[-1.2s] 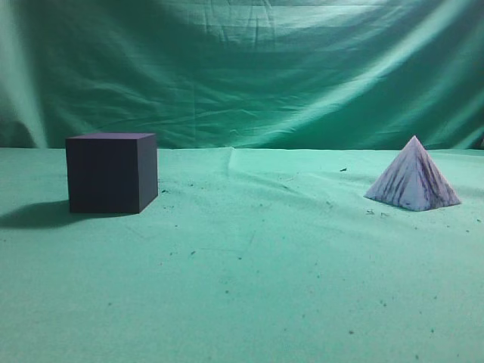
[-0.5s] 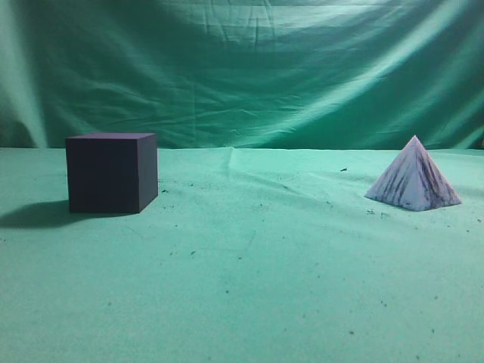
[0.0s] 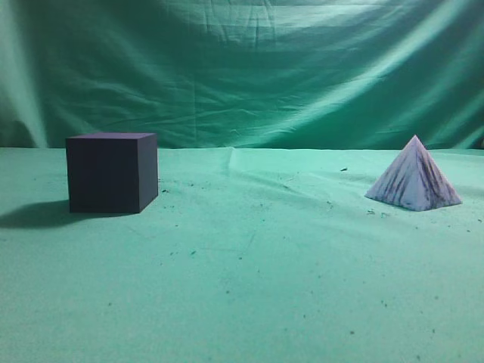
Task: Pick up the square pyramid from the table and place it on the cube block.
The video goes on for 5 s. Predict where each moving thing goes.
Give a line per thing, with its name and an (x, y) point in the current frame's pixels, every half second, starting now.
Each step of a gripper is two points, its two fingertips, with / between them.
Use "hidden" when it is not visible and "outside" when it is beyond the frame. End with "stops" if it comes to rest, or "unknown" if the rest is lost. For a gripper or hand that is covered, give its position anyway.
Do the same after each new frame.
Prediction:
marbled white square pyramid: (414, 180) (414, 180) (414, 180) (414, 180) (414, 180) (404, 180) (397, 123) hidden (98, 79) (107, 93) (116, 109)
black robot gripper: outside outside outside (399, 102)/(468, 101) (372, 177)/(447, 172) (377, 201)/(437, 190) (379, 146)/(428, 135) outside (69, 101)/(132, 92) (80, 117)/(142, 109) (75, 116)/(159, 113)

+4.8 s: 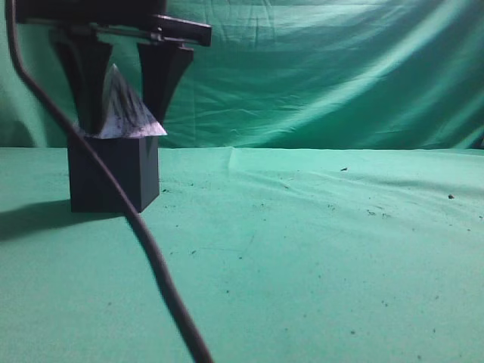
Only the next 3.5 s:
black robot gripper: (92, 133)/(153, 126) (58, 99)/(165, 99) outside outside outside outside outside outside

